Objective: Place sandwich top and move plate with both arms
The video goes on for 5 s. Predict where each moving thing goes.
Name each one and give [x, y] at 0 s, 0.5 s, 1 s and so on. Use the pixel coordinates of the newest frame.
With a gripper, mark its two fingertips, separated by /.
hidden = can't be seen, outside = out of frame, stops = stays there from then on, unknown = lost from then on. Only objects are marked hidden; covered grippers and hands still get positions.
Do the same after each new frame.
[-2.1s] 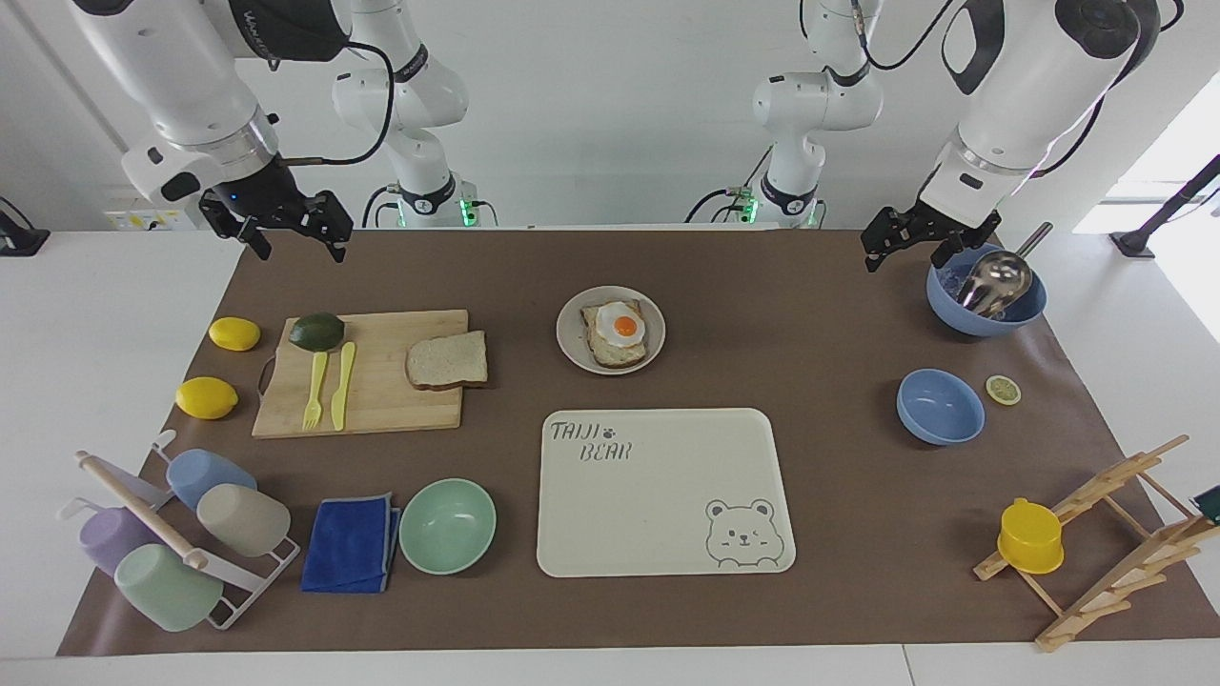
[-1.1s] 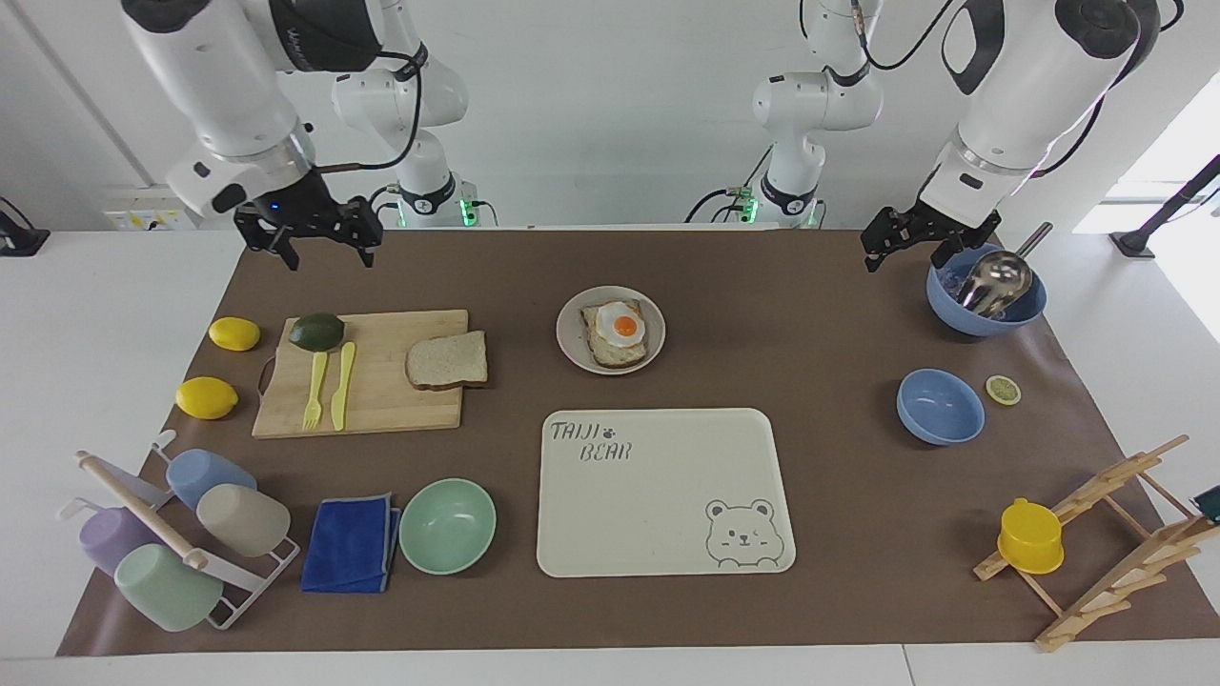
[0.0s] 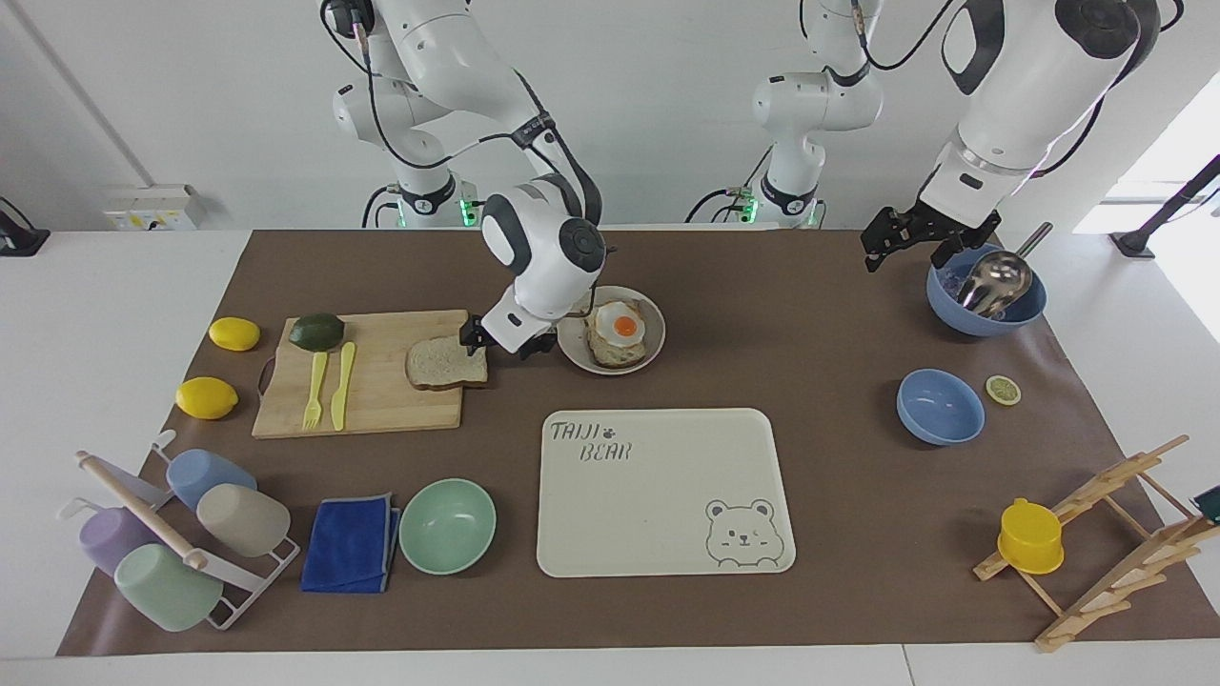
plain bread slice: [448, 360] [448, 360] [448, 360] [448, 360] [448, 360] [448, 360] [453, 359] [573, 316] [616, 320] stops
robot's right gripper: [466, 352]/[514, 357] [462, 347]/[505, 351] [459, 346]/[496, 349] [450, 342]/[486, 345] [451, 349]/[485, 351] [461, 350]/[477, 351] [487, 335]/[494, 336] [591, 290]/[596, 290] [630, 303]/[635, 303] stops

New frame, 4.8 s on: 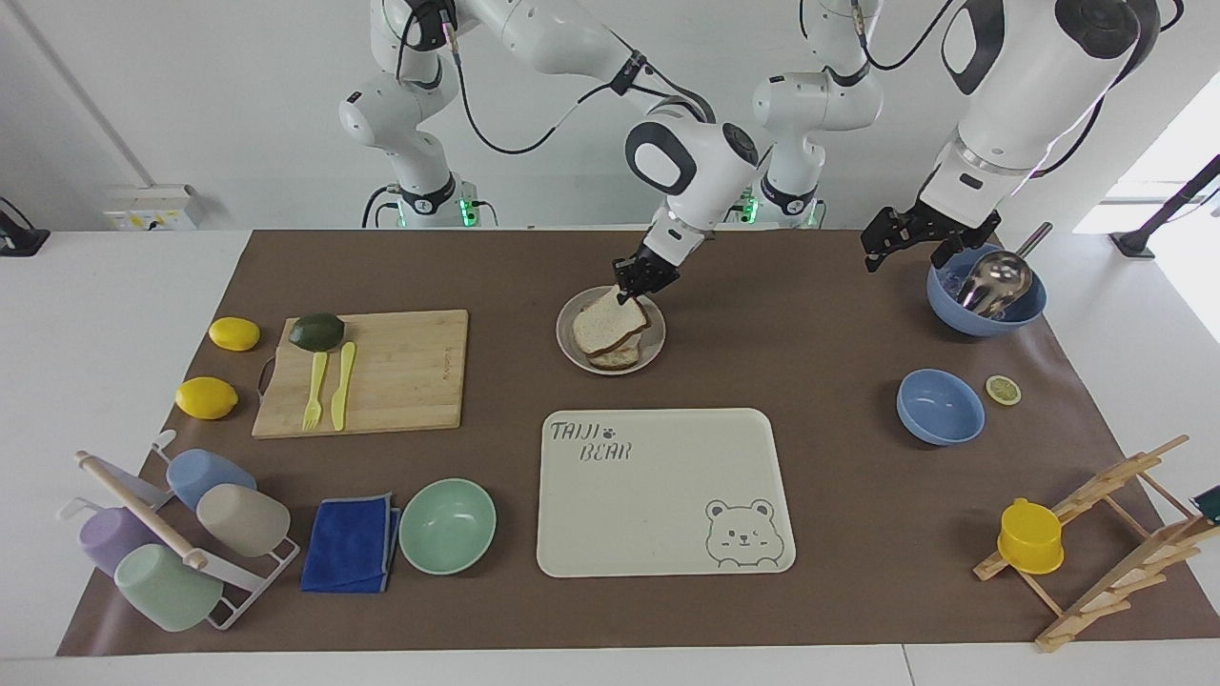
robot's left gripper: [876, 265]/[938, 261] [876, 265]/[938, 261] [878, 265]/[939, 260] [852, 277]/[911, 272] [745, 299]/[798, 297] [690, 315]/[738, 316] [667, 319]/[712, 322] [654, 319]/[695, 323] [649, 321]/[681, 324] [652, 322]/[675, 324] [652, 321]/[666, 322]
robot's right gripper: [621, 302]/[625, 302] [626, 308]/[630, 308] [610, 310]/[644, 309] [475, 301]/[536, 306] [342, 248]/[408, 254] [310, 258]/[377, 259] [268, 254]/[335, 256] [253, 254]/[321, 254] [245, 255]/[314, 255] [255, 256]/[324, 255] [255, 256]/[324, 255]

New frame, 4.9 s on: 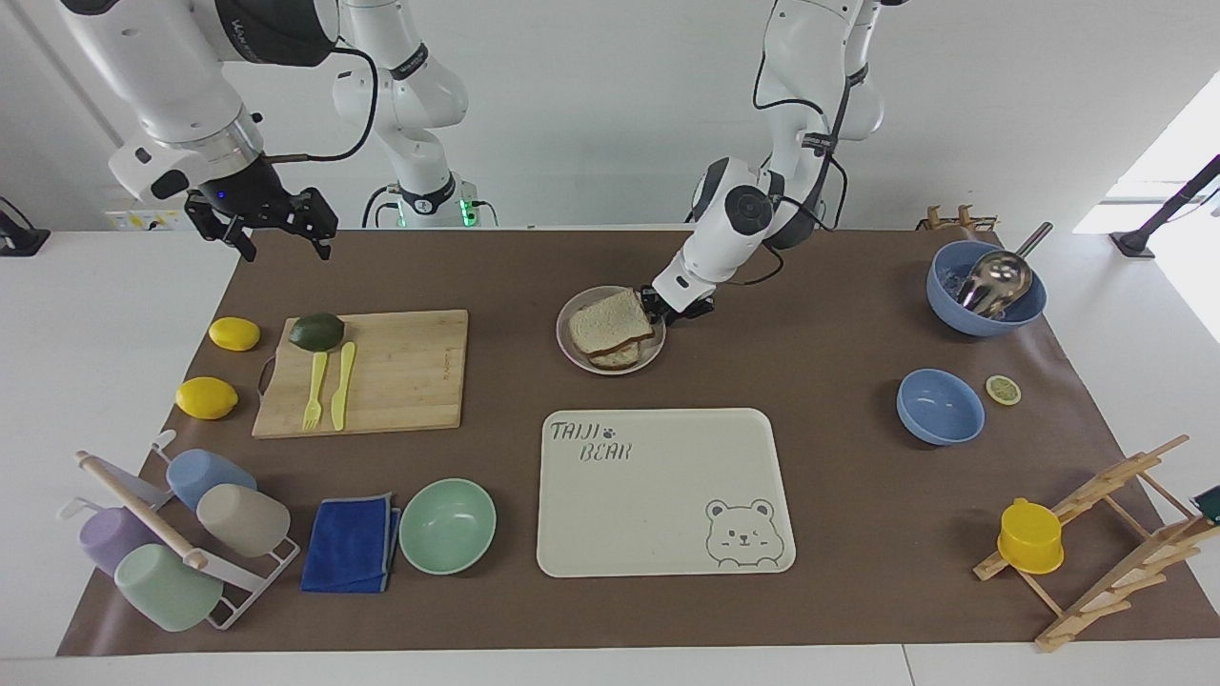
plain bread slice: [612, 324] [602, 316] [602, 319] [626, 345] [651, 423] [659, 468] stops
round beige plate: [610, 330] [608, 322] [609, 325] [635, 350] [661, 425] [669, 470] stops
bread slice with fried egg: [614, 333] [606, 328] [608, 331] [632, 358] [658, 436] [667, 480] stops
robot's left gripper: [652, 320]/[667, 322] [657, 321]/[659, 322] [661, 322]/[663, 322] [708, 344]/[710, 344] [728, 438]/[730, 438] [731, 459]/[733, 459] [732, 462]/[735, 462] [793, 467]/[830, 463] [898, 344]/[956, 339] [900, 251]/[960, 244] [888, 263]/[946, 257]

